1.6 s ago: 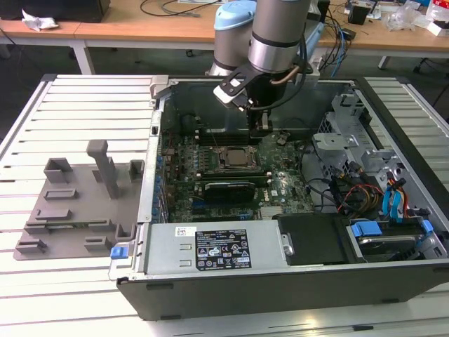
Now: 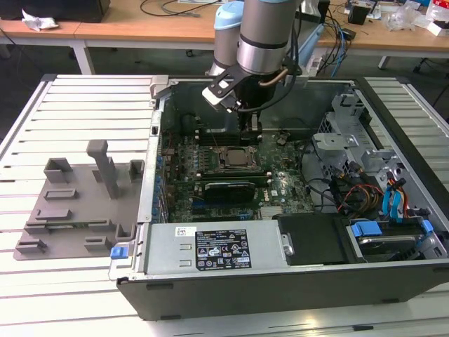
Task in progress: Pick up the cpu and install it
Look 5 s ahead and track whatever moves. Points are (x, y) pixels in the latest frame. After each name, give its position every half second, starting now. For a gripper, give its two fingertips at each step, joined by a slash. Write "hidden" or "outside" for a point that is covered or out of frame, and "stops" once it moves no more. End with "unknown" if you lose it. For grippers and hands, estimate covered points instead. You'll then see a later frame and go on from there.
gripper: (243, 146)/(243, 146) (241, 149)/(241, 149) (233, 153)/(233, 153) (229, 156)/(229, 156) (227, 158)/(227, 158) (227, 159)/(227, 159) (230, 157)/(230, 157) (234, 155)/(234, 155) (235, 152)/(235, 152) (235, 149)/(235, 148) (236, 145)/(236, 145)

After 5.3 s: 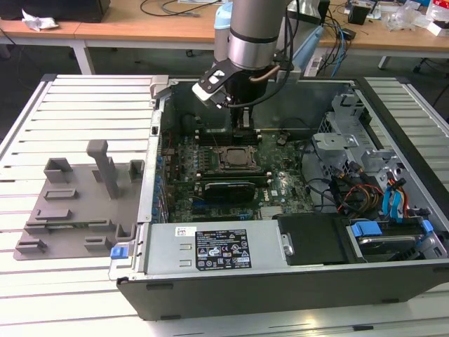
gripper: (236, 143)/(236, 143) (236, 140)/(236, 140) (236, 139)/(236, 139) (237, 137)/(237, 137) (237, 134)/(237, 134) stops

